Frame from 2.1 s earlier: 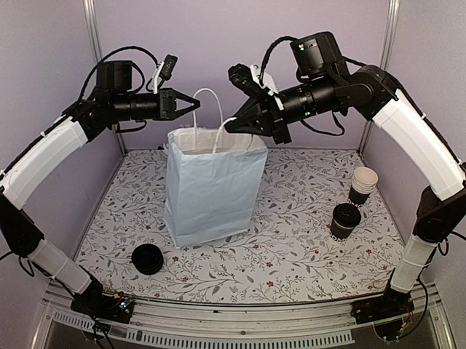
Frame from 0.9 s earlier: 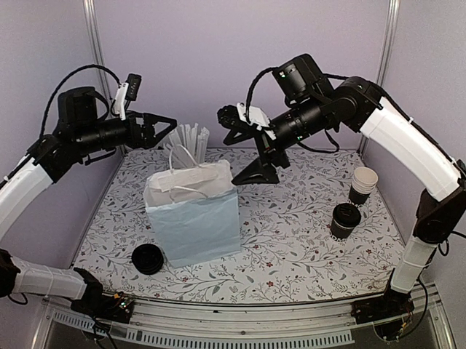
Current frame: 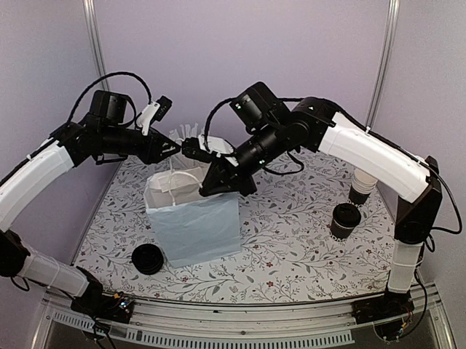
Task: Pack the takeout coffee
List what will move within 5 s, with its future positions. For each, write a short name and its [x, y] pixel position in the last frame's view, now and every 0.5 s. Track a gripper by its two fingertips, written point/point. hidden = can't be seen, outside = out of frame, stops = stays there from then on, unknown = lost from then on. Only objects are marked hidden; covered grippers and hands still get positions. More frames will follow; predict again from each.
light blue paper bag: [194, 214] [187, 181] [193, 187] [207, 225] [208, 229] [208, 228] [218, 229] [232, 244] [235, 254] [222, 225] [214, 210]
robot's left gripper: [174, 145]/[180, 149] [179, 110]/[179, 110] [180, 105]/[180, 105] [171, 126]/[189, 136] [165, 141]/[175, 155] [194, 184]/[197, 189] [213, 194]/[213, 195] [227, 233]/[230, 242] [231, 232]/[234, 240] [201, 168]/[217, 187] [149, 149]/[180, 157]
robot's right gripper: [202, 195]/[202, 193] [198, 158]/[198, 158] [201, 140]/[201, 140] [208, 184]/[206, 154] [279, 166]/[276, 138] [280, 182]/[277, 157] [277, 182]/[274, 157] [274, 186]/[272, 163] [289, 193]/[290, 167] [291, 186]/[292, 159] [284, 182]/[281, 158]

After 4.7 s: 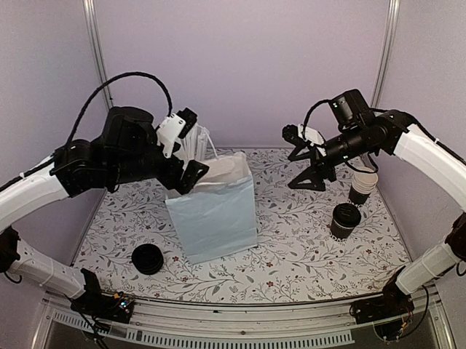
light blue paper bag: [213, 209] [214, 210] [214, 212] [214, 209] [215, 206] [215, 206] [215, 206] [216, 191] [220, 164] [229, 164] [225, 164]
robot's left gripper: [179, 148]/[207, 169] [143, 166]/[168, 165] [160, 191]/[175, 187] [181, 174]/[181, 174] [168, 143]/[195, 145] [204, 130]/[221, 140] [209, 125]/[215, 129] [215, 125]/[215, 125] [201, 67]/[201, 67] [216, 82]/[216, 82] [214, 82]/[214, 82]
robot's right gripper: [290, 186]/[290, 160] [262, 191]/[258, 164] [237, 203]/[231, 176] [241, 202]/[235, 173] [225, 198]/[220, 172] [215, 186]/[213, 166] [216, 175]/[217, 151] [212, 160]/[213, 156] [237, 85]/[237, 85] [230, 105]/[230, 105] [239, 87]/[239, 87]

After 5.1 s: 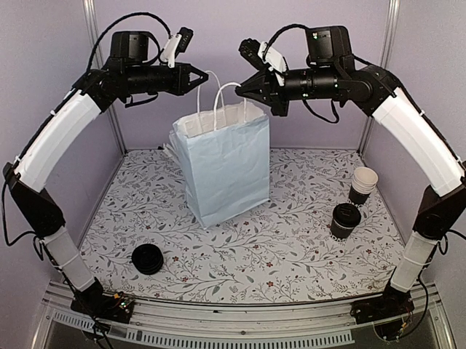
light blue paper bag: [224, 164] [224, 148] [225, 138] [223, 156] [227, 184] [221, 184] [217, 182] [217, 182] [221, 184] [251, 211] [266, 218]
robot's left gripper: [207, 78]/[207, 78] [199, 45]/[199, 45] [199, 43]/[199, 43] [205, 58]/[205, 58] [193, 101]/[212, 107] [165, 100]/[186, 106] [172, 134]/[187, 137] [184, 143]/[190, 145] [202, 149]/[202, 149] [224, 189]/[224, 189] [230, 199]/[230, 199]
robot's right gripper: [236, 92]/[236, 92] [240, 55]/[240, 54] [236, 64]/[236, 64] [234, 69]/[234, 69] [247, 157]/[236, 115] [284, 159]/[272, 119] [277, 175]/[266, 137] [293, 164]/[292, 134] [324, 169]/[331, 151] [335, 184]/[344, 170] [341, 172]/[345, 156]

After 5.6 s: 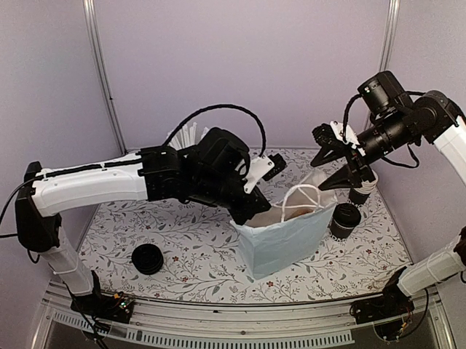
light blue paper bag: [283, 228] [280, 218] [276, 205] [250, 205] [246, 183] [264, 210] [275, 245] [260, 213] [250, 190] [250, 193] [261, 207]
robot's left gripper: [269, 207]/[269, 207] [261, 181]/[261, 181] [245, 168]/[245, 168] [233, 185]/[233, 185] [225, 139]/[225, 139] [258, 223]/[258, 223] [263, 233]/[263, 233] [235, 178]/[235, 178] [229, 164]/[229, 164] [231, 166]/[231, 166] [232, 173]/[232, 173]
robot's right gripper: [321, 187]/[313, 165] [323, 183]/[317, 162] [326, 135]/[325, 114] [320, 141]/[321, 123] [319, 141]/[320, 122] [319, 150]/[320, 132] [320, 153]/[321, 135] [340, 181]/[344, 163] [350, 216]/[353, 197] [348, 218]/[352, 200] [348, 219]/[350, 202]

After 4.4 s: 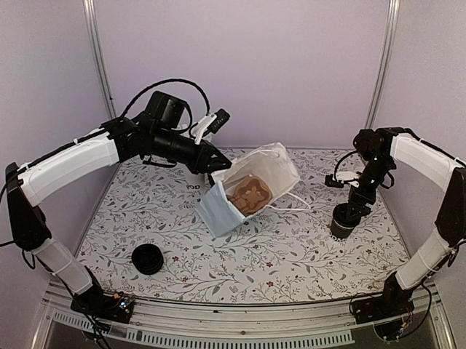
light blue paper bag: [248, 190] [260, 205] [254, 203] [254, 208] [250, 209] [249, 209] [256, 219] [268, 236] [268, 239] [266, 236] [270, 240]
black lidded coffee cup: [344, 221] [344, 221] [346, 221] [345, 219] [328, 161] [295, 151] [290, 180] [295, 216] [293, 224] [287, 226] [281, 230]
robot's left gripper: [229, 165]/[229, 165] [233, 172]/[233, 172] [232, 175]/[232, 175] [229, 174]/[230, 175] [225, 166]/[232, 170] [226, 167]/[234, 171] [226, 151]/[237, 156] [224, 178]/[235, 181] [240, 197]/[250, 201] [244, 207]/[253, 210] [249, 210]/[257, 213]
robot's right gripper: [349, 219]/[352, 200] [348, 219]/[351, 202] [347, 222]/[351, 204] [347, 220]/[350, 206] [335, 159]/[338, 140] [306, 155]/[303, 129] [300, 191]/[292, 165] [316, 230]/[304, 202] [309, 229]/[298, 202] [300, 229]/[289, 204] [294, 230]/[282, 206]

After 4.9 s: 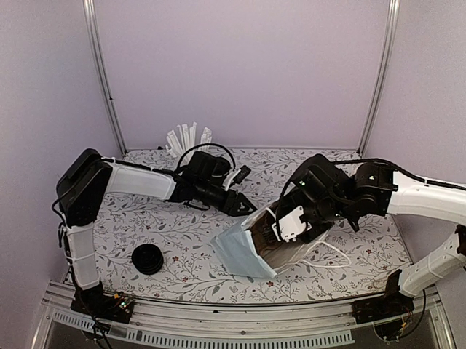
light blue paper bag: [269, 240] [271, 241] [268, 237] [267, 234] [269, 229] [269, 226] [269, 225] [270, 222] [270, 220] [270, 225] [270, 227]
black lidded coffee cup: [282, 229] [275, 233] [271, 237] hidden hidden hidden hidden hidden hidden hidden hidden
robot's left gripper: [249, 209]/[256, 212] [251, 211]/[257, 214] [247, 213]/[254, 215] [240, 218]/[246, 221] [234, 210]/[241, 214] [220, 170]/[228, 176] [233, 172]/[249, 178] [221, 186]/[240, 193] [227, 170]/[246, 178] [229, 151]/[245, 161] [227, 165]/[238, 178]
robot's right gripper: [295, 230]/[284, 206] [291, 232]/[280, 209] [284, 238]/[273, 215] [282, 246]/[272, 224] [281, 244]/[273, 224] [278, 245]/[270, 224] [270, 245]/[266, 224] [271, 243]/[267, 223] [268, 232]/[263, 201] [271, 220]/[265, 186] [285, 198]/[276, 157]

